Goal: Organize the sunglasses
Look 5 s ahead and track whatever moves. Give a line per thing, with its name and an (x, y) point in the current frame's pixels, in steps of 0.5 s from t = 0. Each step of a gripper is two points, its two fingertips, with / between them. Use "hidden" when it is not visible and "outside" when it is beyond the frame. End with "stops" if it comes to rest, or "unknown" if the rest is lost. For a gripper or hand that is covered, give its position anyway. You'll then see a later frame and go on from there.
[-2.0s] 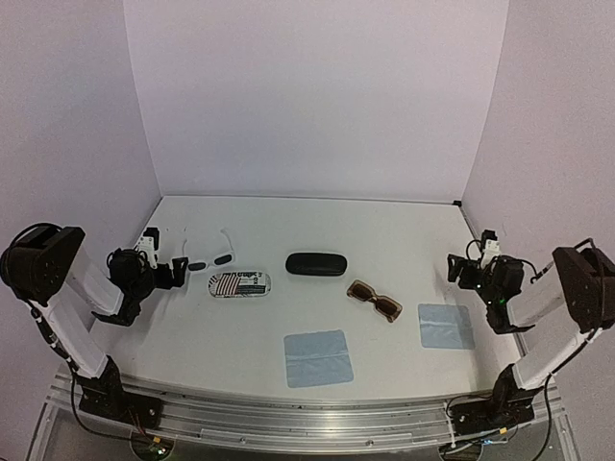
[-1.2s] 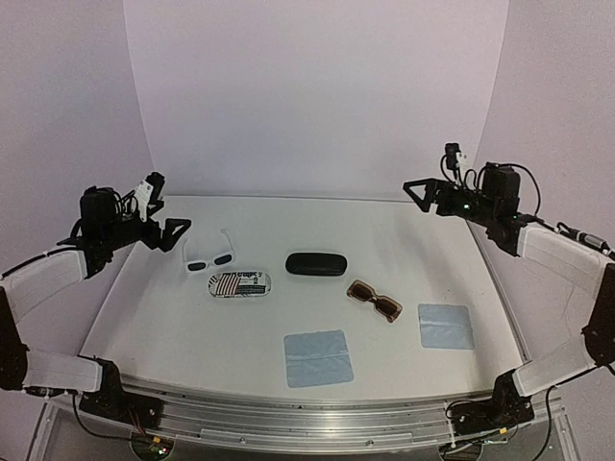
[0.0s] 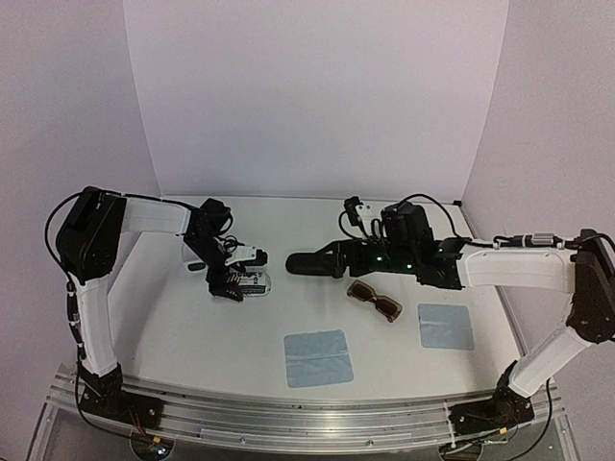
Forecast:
newspaper-print glasses case: (239, 284) (239, 284) (250, 246) (248, 187) (252, 186) (254, 186) (255, 193) (258, 211) (263, 212) (263, 214) (266, 208)
robot's left gripper: (243, 272)/(241, 299) (244, 277)/(243, 295) (255, 240)/(255, 255) (255, 179)/(246, 196) (261, 177)/(250, 194) (263, 177)/(253, 195) (263, 180)/(254, 198) (265, 176)/(256, 205) (262, 195)/(258, 220) (262, 198)/(261, 218) (258, 188)/(260, 211)
robot's right gripper: (315, 257)/(344, 252) (313, 258)/(342, 253) (313, 234)/(340, 229) (271, 191)/(289, 173) (257, 198)/(270, 176) (256, 194)/(265, 177) (257, 195)/(264, 180) (260, 216)/(269, 203) (263, 214)/(275, 204) stops

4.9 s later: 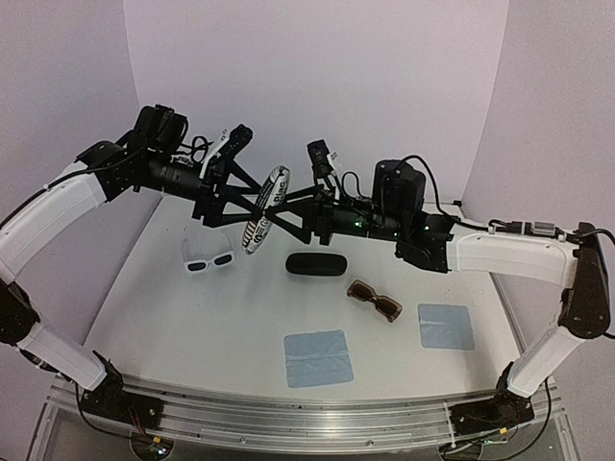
newspaper-print glasses case: (265, 209) (268, 204) (266, 200) (253, 209) (241, 224) (232, 281) (243, 308) (248, 317) (243, 318) stops
robot's left gripper: (259, 189)/(260, 213) (252, 181)/(256, 200) (245, 168)/(251, 181) (253, 180)/(254, 185) (249, 194)/(249, 196) (238, 269)/(237, 272) (258, 278)/(258, 280) (257, 301)/(257, 304) (256, 299)/(256, 312) (253, 297)/(254, 319) (256, 284)/(257, 312)
robot's right gripper: (267, 214)/(277, 204) (271, 209)/(283, 200) (269, 213)/(279, 204) (266, 222)/(273, 212) (267, 255)/(279, 235) (317, 268)/(340, 254) (327, 257)/(352, 246) (328, 259)/(354, 248) (328, 259)/(353, 248) (325, 263)/(351, 252) (319, 274)/(343, 261)

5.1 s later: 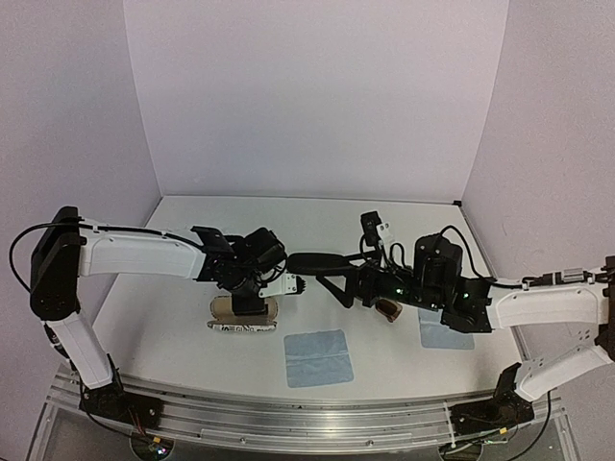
robot's left gripper: (257, 282)/(259, 310) (273, 296)/(265, 328) (285, 345)/(281, 367) (286, 378)/(277, 399) (289, 378)/(280, 396) (281, 380)/(271, 398) (290, 379)/(282, 394) (293, 377)/(286, 390) (294, 371)/(287, 387) (289, 380)/(288, 383) (284, 376)/(284, 376)
robot's right gripper: (317, 275)/(341, 262) (331, 318)/(346, 292) (348, 361)/(353, 339) (355, 383)/(352, 367) (352, 386)/(348, 371) (345, 377)/(344, 373) (344, 380)/(344, 379) (341, 381)/(341, 381) (338, 372)/(338, 372) (336, 365)/(336, 365) (339, 370)/(339, 369)

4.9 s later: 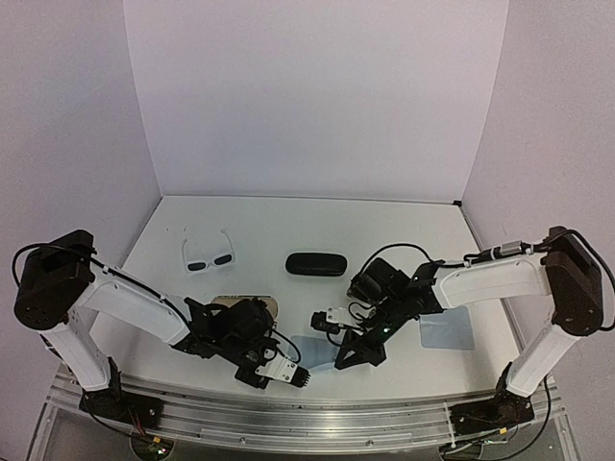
light blue cleaning cloth: (310, 354) (310, 367) (310, 376) stops
robot's left gripper: (286, 377)/(286, 377) (280, 380)/(280, 380) (275, 382)/(275, 382) (281, 369)/(281, 369) (283, 363)/(283, 364) (285, 363)/(284, 363) (290, 359)/(289, 360) (289, 357)/(288, 361) (292, 352)/(287, 367) (283, 368)/(276, 381) (284, 369)/(279, 379)
robot's right gripper: (337, 366)/(337, 366) (341, 382)/(341, 382) (339, 400)/(339, 400) (341, 391)/(342, 390) (345, 377)/(345, 376) (346, 376)/(346, 376) (349, 381)/(349, 381) (347, 379)/(348, 378) (344, 361)/(354, 352) (340, 397)/(345, 383) (339, 404)/(343, 392)

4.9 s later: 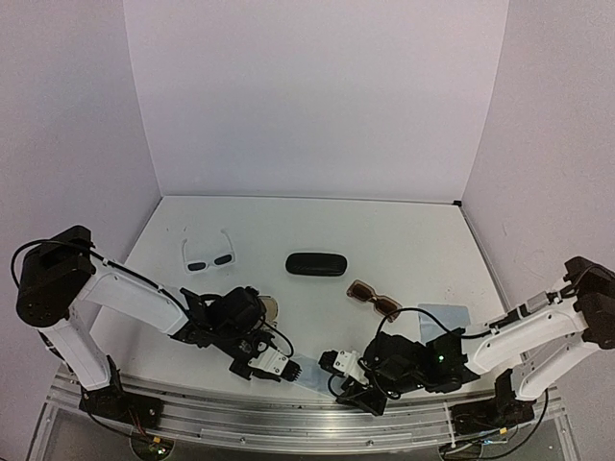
light blue cleaning cloth: (314, 376) (314, 376) (313, 376) (311, 375) (307, 372) (306, 351) (289, 324) (259, 308) (243, 309) stops
robot's left gripper: (284, 369)/(279, 379) (282, 372)/(281, 374) (283, 372)/(282, 372) (279, 373)/(279, 373) (280, 368)/(280, 369) (280, 345)/(279, 345) (267, 314)/(267, 314) (233, 292)/(233, 293) (214, 299)/(214, 299) (216, 301)/(216, 302) (216, 311)/(216, 312)
robot's right gripper: (338, 401)/(343, 389) (335, 402)/(340, 391) (334, 399)/(337, 393) (336, 397)/(336, 396) (335, 378)/(335, 377) (333, 350)/(333, 350) (318, 314)/(318, 314) (280, 305)/(280, 304) (269, 311)/(269, 311) stops

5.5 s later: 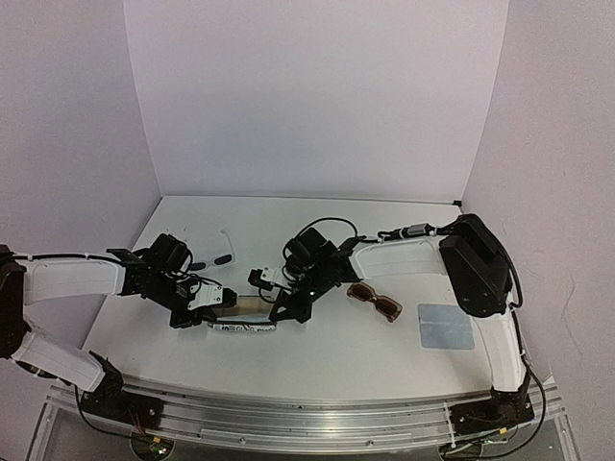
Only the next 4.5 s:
robot's left gripper: (213, 318)/(213, 319) (213, 321)/(213, 322) (213, 322)/(213, 327) (212, 320)/(210, 332) (221, 302)/(218, 316) (213, 293)/(212, 307) (211, 290)/(212, 303) (210, 283)/(212, 298) (208, 241)/(217, 260) (198, 250)/(202, 265)
robot's right gripper: (272, 319)/(272, 319) (272, 323)/(272, 323) (270, 327)/(271, 322) (270, 327)/(272, 320) (261, 304)/(262, 302) (251, 309)/(251, 309) (246, 327)/(246, 327) (245, 307)/(246, 307) (262, 257)/(283, 241) (275, 277)/(305, 258)

